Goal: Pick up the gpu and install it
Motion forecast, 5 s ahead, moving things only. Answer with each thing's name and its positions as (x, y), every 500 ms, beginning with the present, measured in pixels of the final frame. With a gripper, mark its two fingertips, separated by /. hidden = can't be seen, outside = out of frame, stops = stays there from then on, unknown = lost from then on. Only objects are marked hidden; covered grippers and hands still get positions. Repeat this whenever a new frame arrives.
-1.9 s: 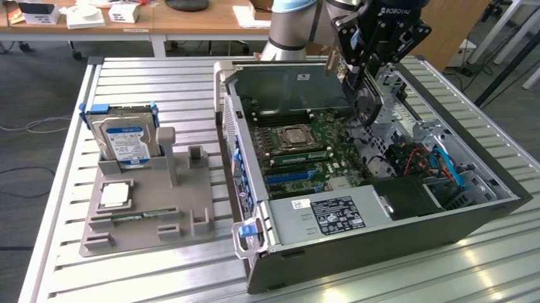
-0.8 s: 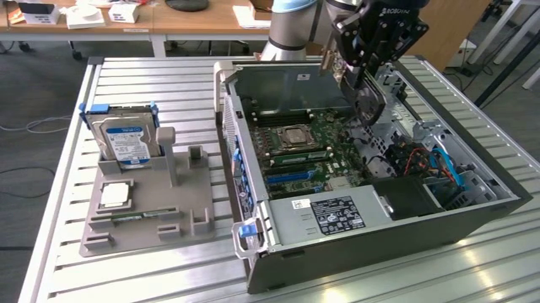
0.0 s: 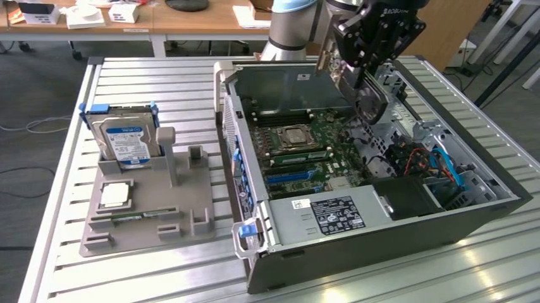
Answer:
graphics card: (354, 87) (353, 85) (352, 84) (350, 83) (349, 81) (347, 80) (346, 79) (344, 78) stops

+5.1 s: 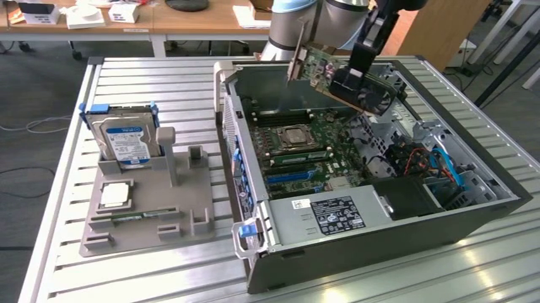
graphics card: (341, 77) (340, 77) (339, 78) (338, 79) (337, 80) (336, 81) (335, 82) stops

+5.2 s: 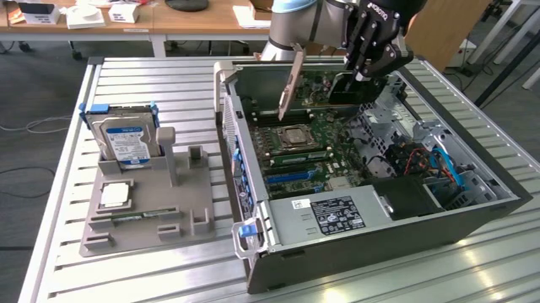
graphics card: (334, 87) (335, 87) (336, 88) (335, 88) (335, 90) (334, 92) (332, 96) (331, 100) (330, 102) (329, 105) (329, 107)
black two-finger gripper: (355, 89)/(354, 85) (356, 89)/(355, 85) (357, 90)/(355, 85) (356, 90)/(354, 86) (355, 91)/(353, 87) (354, 94)/(352, 90) (352, 97)/(351, 93) (351, 101)/(349, 96) (350, 103)/(348, 99) (349, 105)/(347, 101) (348, 108)/(346, 104)

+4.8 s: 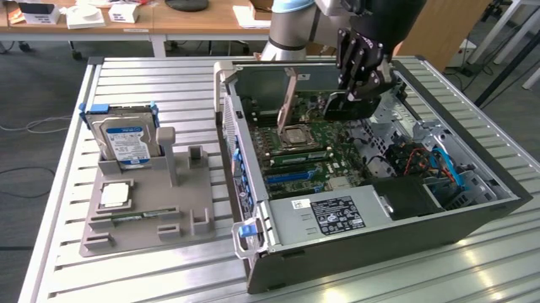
graphics card: (329, 106) (328, 108) (326, 111) (325, 115) (324, 118) (323, 122) (321, 126) (320, 130) (319, 132) (318, 133) (317, 136)
black two-finger gripper: (348, 107)/(347, 103) (348, 109)/(346, 105) (346, 113)/(344, 109) (344, 116)/(342, 112) (343, 120)/(341, 115) (341, 123)/(339, 119) (339, 127)/(338, 123) (338, 131)/(336, 127) (337, 133)/(335, 129) (336, 134)/(334, 130) (334, 137)/(333, 133)

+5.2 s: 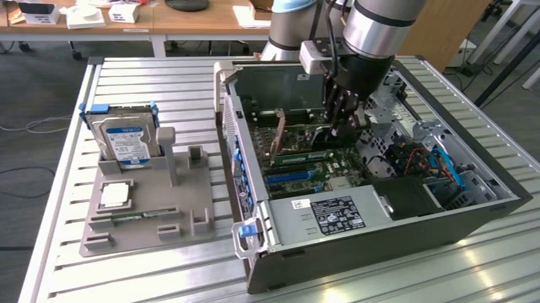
graphics card: (316, 137) (314, 139) (313, 140) (312, 140) (311, 140) (309, 140) (308, 141) (307, 143) (305, 145) (304, 148) (303, 150)
black two-finger gripper: (333, 139)/(332, 135) (333, 141)/(331, 136) (331, 141)/(330, 137) (330, 141)/(328, 137) (328, 141)/(326, 137) (326, 141)/(324, 137) (324, 143)/(323, 138) (323, 144)/(321, 140) (321, 147)/(320, 143) (320, 150)/(319, 145) (320, 151)/(318, 147)

